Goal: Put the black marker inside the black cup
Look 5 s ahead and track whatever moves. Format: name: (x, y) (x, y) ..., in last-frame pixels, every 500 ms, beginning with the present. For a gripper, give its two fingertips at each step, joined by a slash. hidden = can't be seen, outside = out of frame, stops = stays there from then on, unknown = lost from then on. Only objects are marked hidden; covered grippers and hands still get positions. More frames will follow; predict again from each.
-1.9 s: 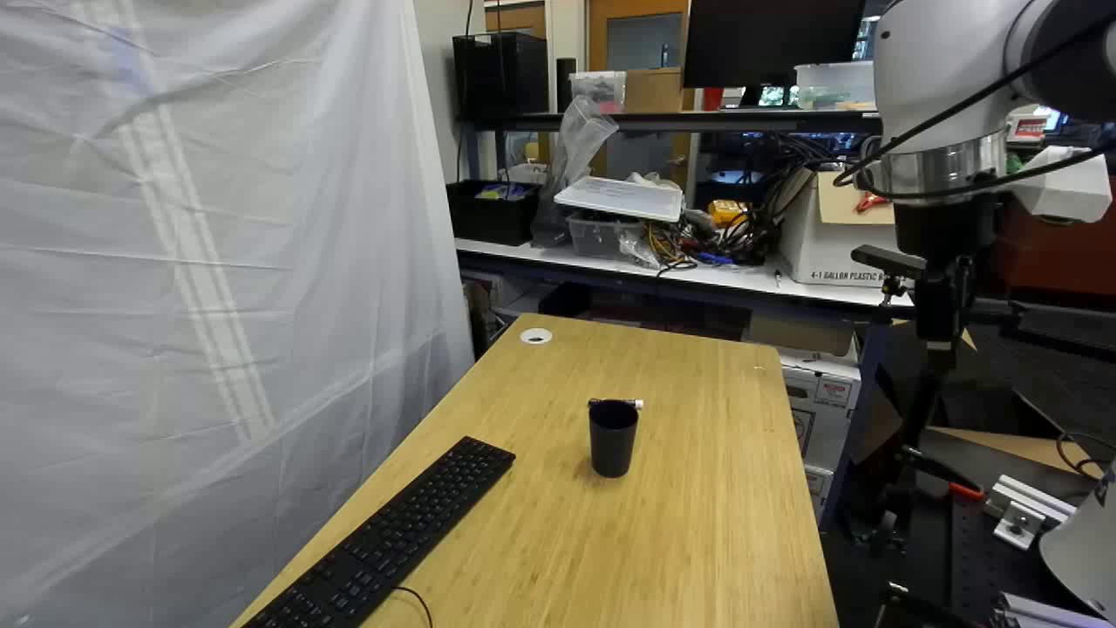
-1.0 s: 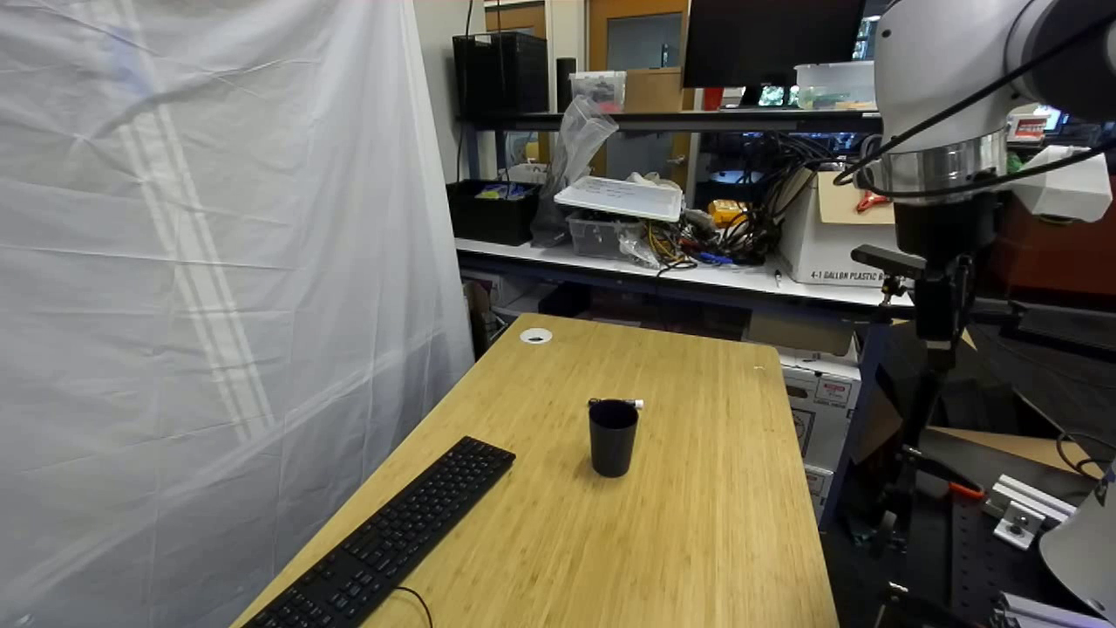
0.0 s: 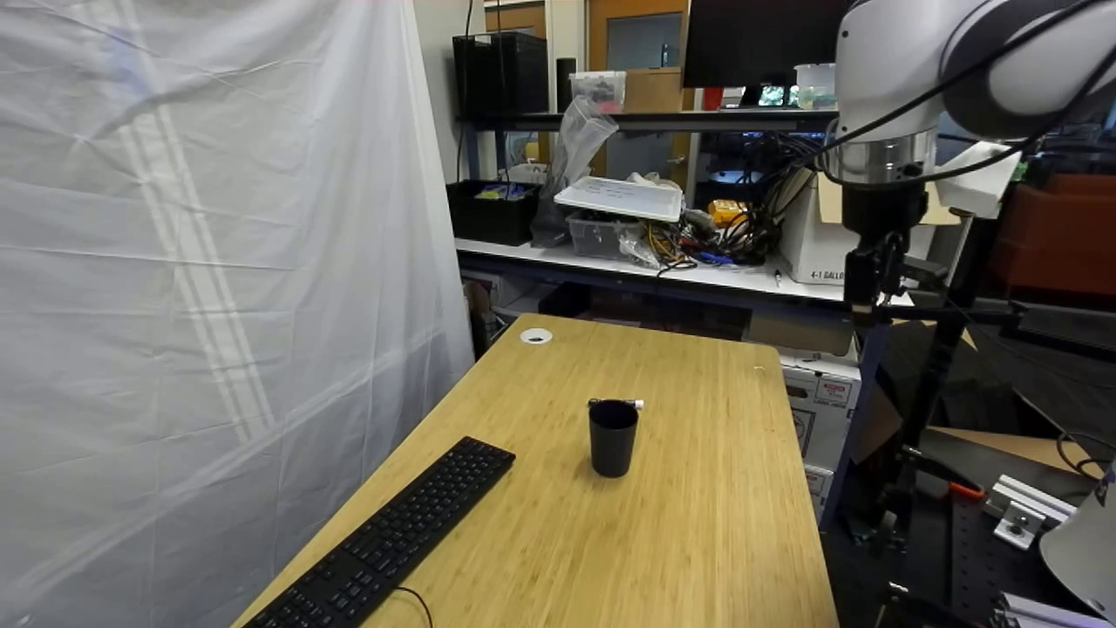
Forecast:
gripper: (884, 290)/(864, 323) (816, 280)/(792, 309) (782, 299)/(763, 326) (752, 286)/(732, 310) (752, 286)/(732, 311) (752, 286)/(732, 311) (752, 286)/(732, 310) (740, 284)/(723, 308) (680, 305)/(675, 329) (649, 328)/(656, 349) (643, 349)/(651, 369)

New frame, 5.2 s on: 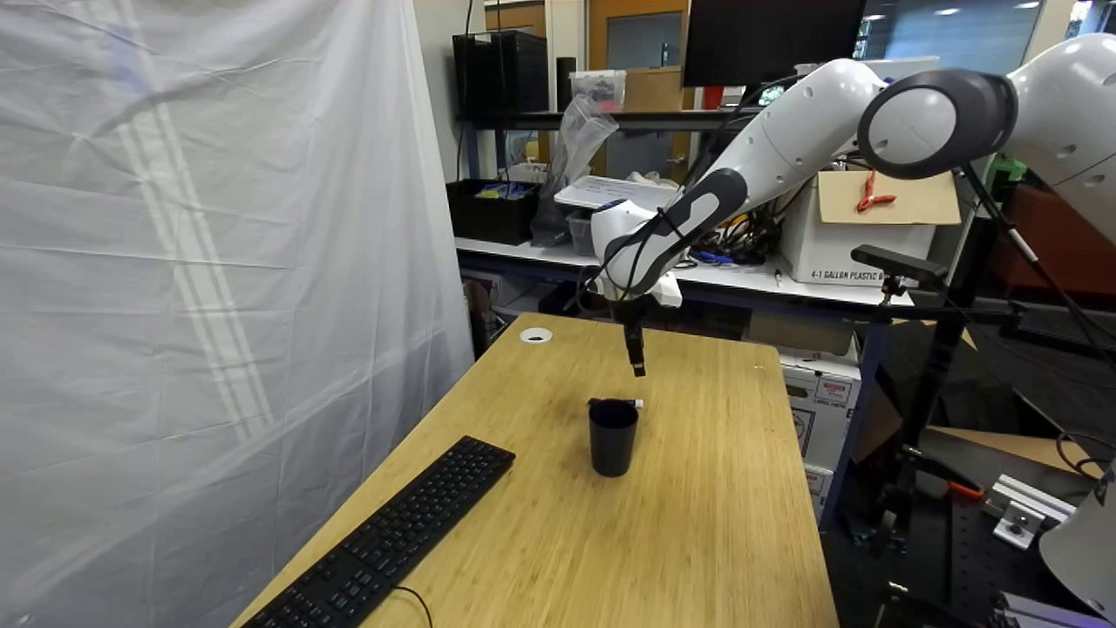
black marker: (616, 403) (616, 403) (616, 403) (616, 403) (616, 403) (616, 403) (617, 397) (616, 383) (607, 342) (597, 301) (593, 311)
gripper: (638, 353)/(641, 374) (632, 363)/(631, 386) (634, 376)/(632, 400) (630, 385)/(628, 409) (632, 392)/(630, 416) (632, 401)/(631, 417) (632, 408)/(631, 413) (630, 386)/(629, 392) (621, 346)/(618, 351) (612, 305)/(606, 310) (569, 328)/(561, 331)

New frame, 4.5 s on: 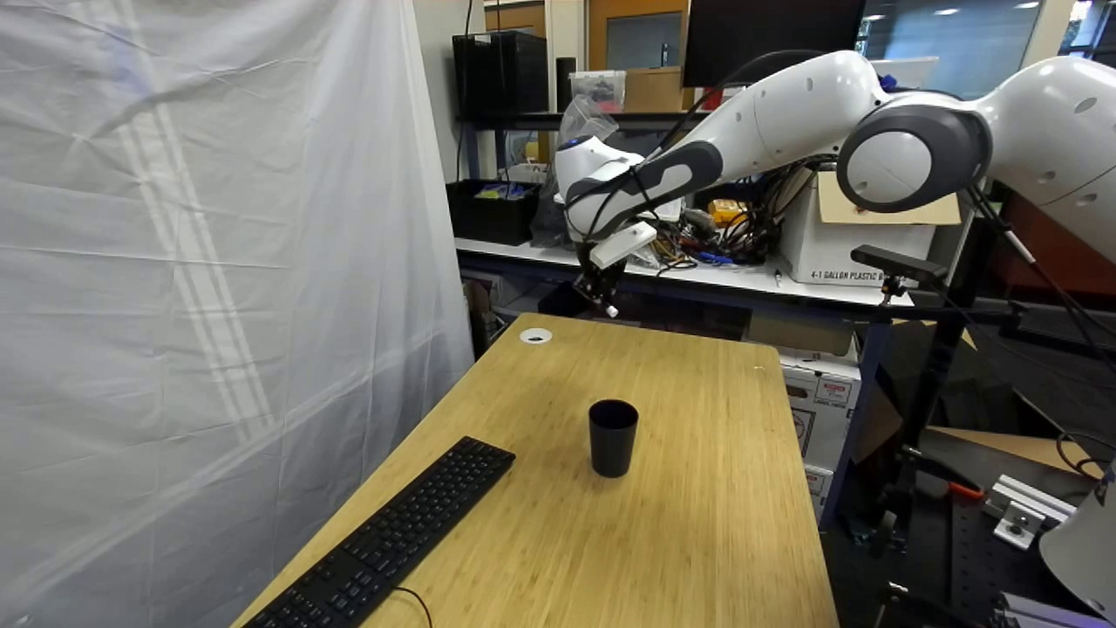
black marker: (596, 298) (593, 311) (590, 324) (590, 322) (595, 336) (601, 367) (606, 396) (608, 412) (607, 431) stops
gripper: (610, 304)/(603, 308) (568, 330)/(560, 333) (583, 347)/(574, 348) (594, 335)/(585, 335) (594, 345)/(584, 346) (602, 383)/(593, 384) (608, 413)/(598, 414) (615, 410)/(590, 411) (623, 385)/(577, 385) (606, 354)/(560, 354) (604, 351)/(563, 358)

